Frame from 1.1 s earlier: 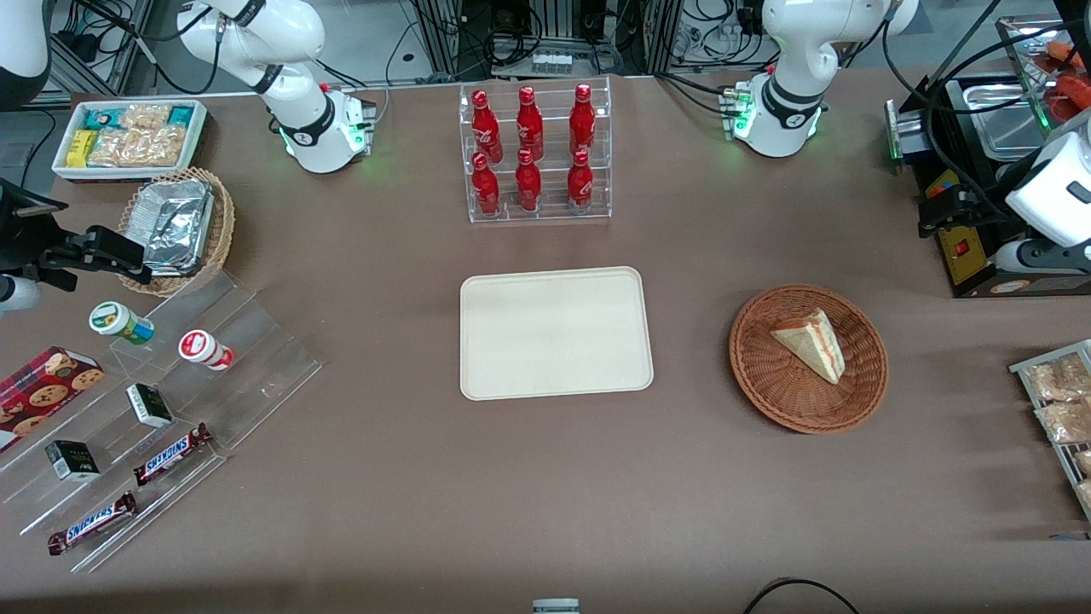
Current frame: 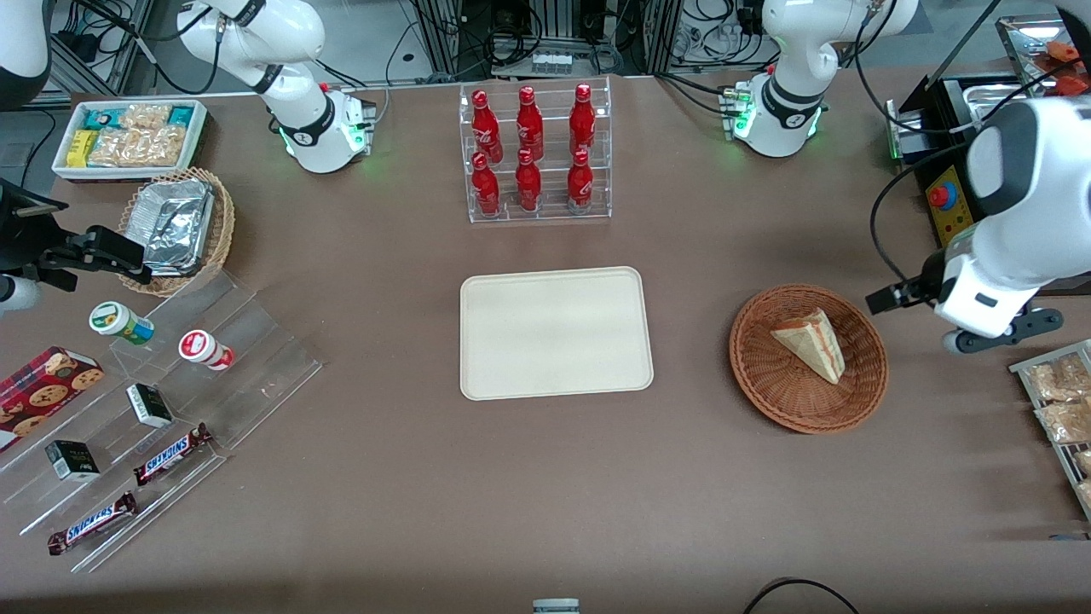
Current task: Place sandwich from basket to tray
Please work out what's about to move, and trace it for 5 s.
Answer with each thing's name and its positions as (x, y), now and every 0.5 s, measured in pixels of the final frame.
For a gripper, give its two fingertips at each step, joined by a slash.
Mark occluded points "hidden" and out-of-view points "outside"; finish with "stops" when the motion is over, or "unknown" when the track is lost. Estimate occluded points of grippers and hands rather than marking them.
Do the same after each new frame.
triangular sandwich: (813, 343) (813, 343) (813, 343) (813, 343) (814, 342) (823, 326) (730, 331) (602, 343) (551, 337) stops
gripper: (874, 308)/(929, 291) (834, 337)/(871, 308) (802, 345)/(835, 315) (797, 345)/(828, 317) (807, 337)/(819, 326) (820, 310)/(827, 305) (718, 302)/(726, 298) (598, 316)/(606, 314) (546, 315)/(554, 315) (541, 315)/(554, 315) (537, 306)/(582, 301)

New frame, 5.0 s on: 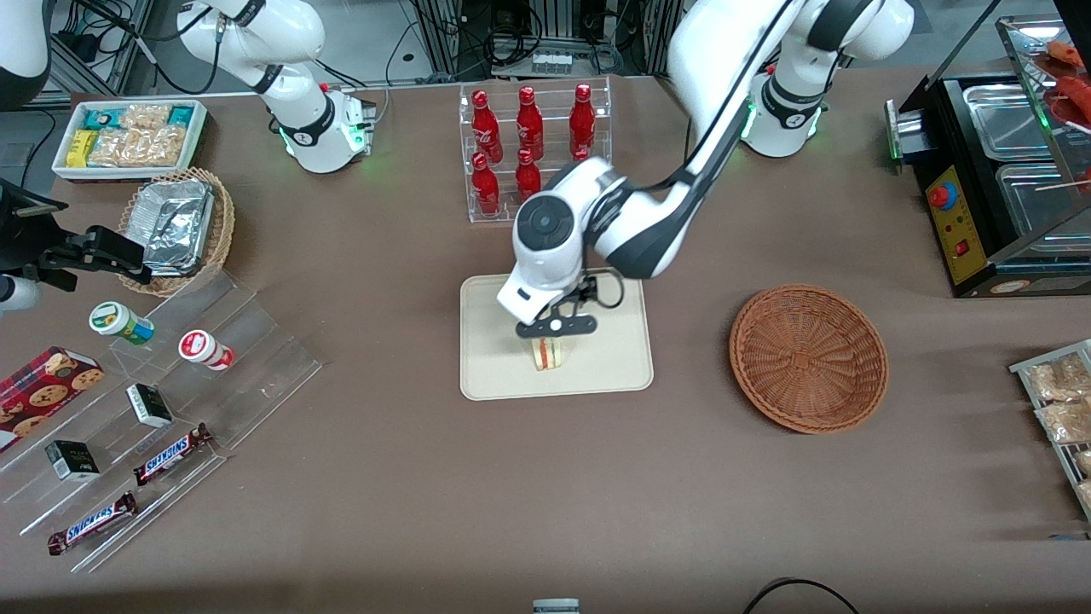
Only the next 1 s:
gripper: (535, 309)/(577, 305) (619, 275)/(675, 257) (752, 251)/(815, 228)

